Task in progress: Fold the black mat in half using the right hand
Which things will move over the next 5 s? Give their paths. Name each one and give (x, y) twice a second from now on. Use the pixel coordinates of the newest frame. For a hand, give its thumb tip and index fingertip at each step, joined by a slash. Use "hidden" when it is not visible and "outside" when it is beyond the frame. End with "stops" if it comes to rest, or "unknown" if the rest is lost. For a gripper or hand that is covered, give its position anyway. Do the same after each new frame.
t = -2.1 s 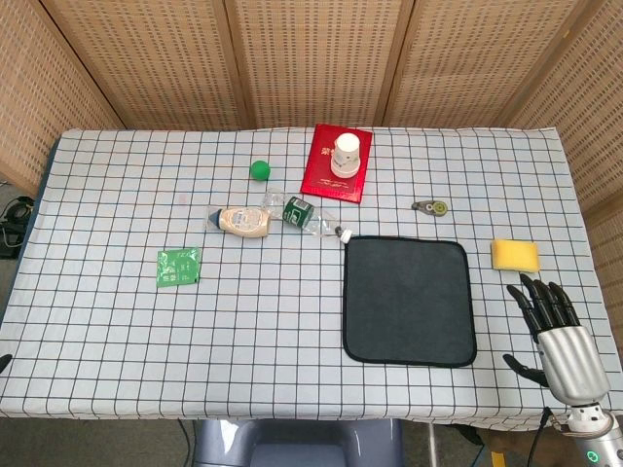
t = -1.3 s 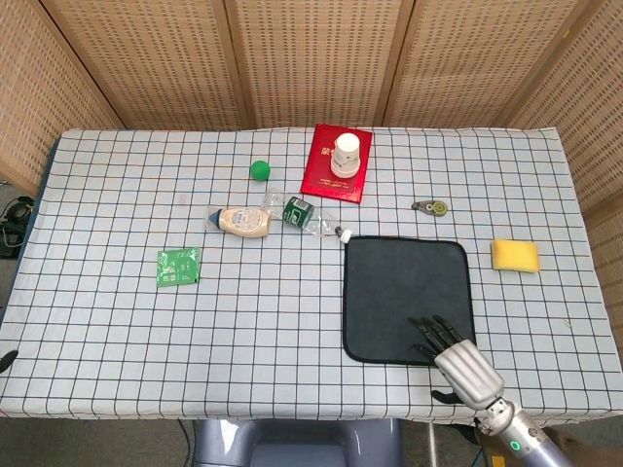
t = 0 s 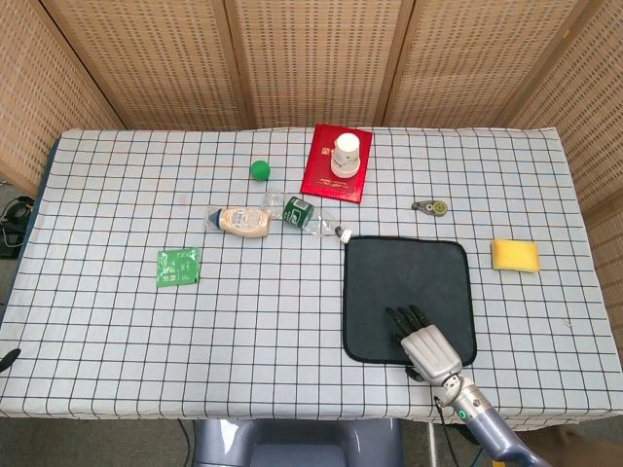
black and yellow mat: (409, 301) (409, 301) (408, 300) (407, 301) (405, 315) (401, 339) (402, 323) (404, 312) (407, 308) stops
right robot hand: (407, 369)/(393, 338) (408, 364)/(398, 333) (409, 356)/(401, 335) (408, 355)/(400, 336) (406, 369)/(397, 350) (401, 391)/(391, 372) (408, 347)/(399, 327) (412, 312)/(402, 293) (408, 298)/(400, 280) (406, 293)/(395, 271) (409, 295)/(386, 255)

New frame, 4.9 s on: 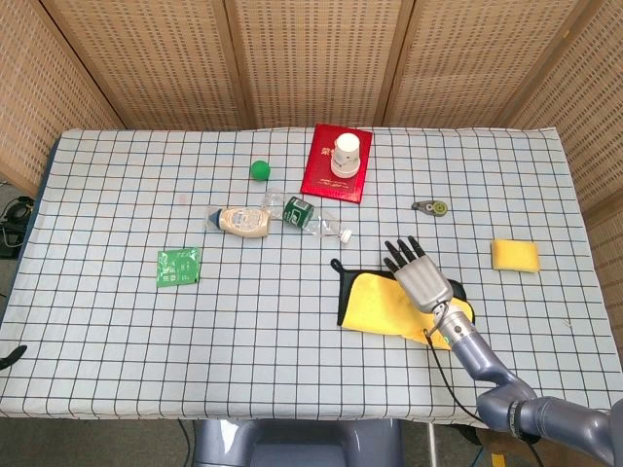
right robot hand: (405, 294)/(385, 259) (430, 304)/(406, 256) (449, 317)/(439, 273) (454, 323)/(454, 278) (454, 315)/(457, 279) (454, 312)/(458, 281) (454, 309)/(459, 285) (453, 304)/(456, 282) (452, 296)/(452, 274) (454, 294)/(451, 266) (437, 298)/(429, 254)

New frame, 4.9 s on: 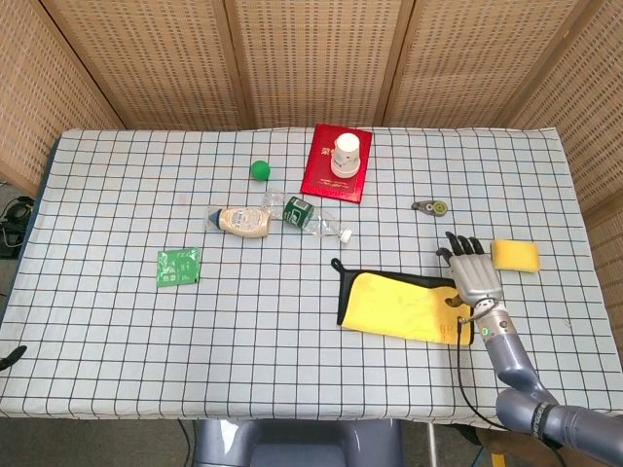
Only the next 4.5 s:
right robot hand: (446, 301)/(437, 253) (404, 289)/(396, 259) (379, 285)/(371, 263) (375, 282)/(369, 264) (371, 276)/(367, 265) (366, 272)/(362, 262) (360, 271)/(355, 259) (360, 278)/(346, 238) (395, 278)/(380, 217) (467, 295)/(465, 228)

